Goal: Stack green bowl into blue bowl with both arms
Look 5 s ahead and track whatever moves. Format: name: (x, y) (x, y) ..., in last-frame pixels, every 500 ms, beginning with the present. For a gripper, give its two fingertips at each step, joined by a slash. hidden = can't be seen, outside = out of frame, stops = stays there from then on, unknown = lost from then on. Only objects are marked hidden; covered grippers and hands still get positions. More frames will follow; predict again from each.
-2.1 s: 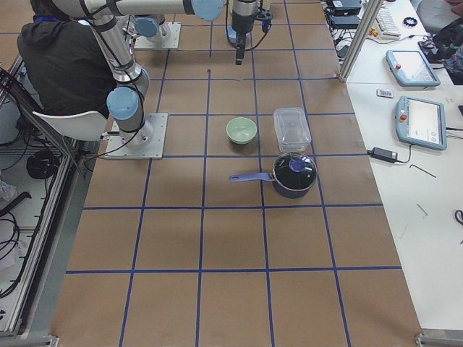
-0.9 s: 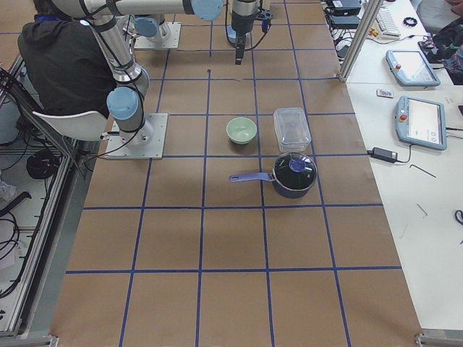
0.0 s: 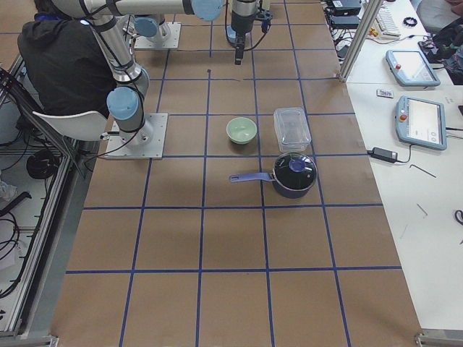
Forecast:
green bowl: (241, 131) (241, 131) (241, 131) (241, 131) (241, 131) (241, 131) (241, 130) (243, 129) (244, 127) (251, 117) (253, 102)
blue bowl: (238, 35) (238, 35) hidden hidden hidden hidden (243, 41) (245, 55) (247, 68) hidden hidden
robot's left gripper: outside outside outside/(243, 8) (239, 19)/(240, 26) (235, 29)/(236, 32) (236, 31)/(236, 31) (240, 37)/(240, 37) (243, 54)/(244, 55) (241, 65)/(242, 65) (241, 65)/(242, 66) (248, 47)/(253, 53)
robot's right gripper: (238, 49)/(238, 64) (239, 51)/(238, 65) (244, 70)/(243, 84) (251, 105)/(248, 121) (251, 125)/(251, 141) (248, 129)/(248, 145) (244, 132)/(244, 146) (243, 138)/(243, 143) (244, 139)/(244, 140) (252, 131)/(252, 132) (256, 117)/(256, 118)

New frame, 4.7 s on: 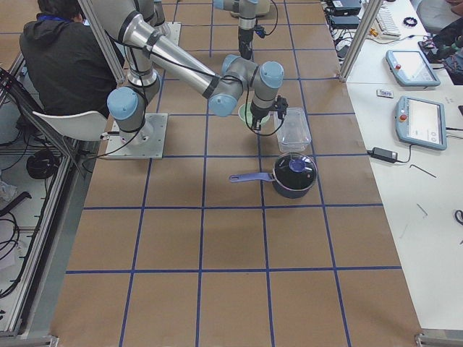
green bowl: (254, 114) (253, 96) (252, 77) (251, 62) (249, 62) (247, 65) (246, 69) stops
robot's left gripper: (242, 61)/(245, 65) (252, 34)/(256, 41) outside/(256, 4) outside outside stops
robot's right gripper: (254, 127)/(254, 128) (258, 109)/(258, 110) (257, 85)/(257, 86) (248, 72)/(248, 73) (245, 72)/(245, 73) (247, 70)/(246, 77) (254, 65)/(251, 80) (261, 68)/(258, 82) (258, 57)/(254, 70) (253, 46)/(250, 60) (244, 44)/(243, 59)

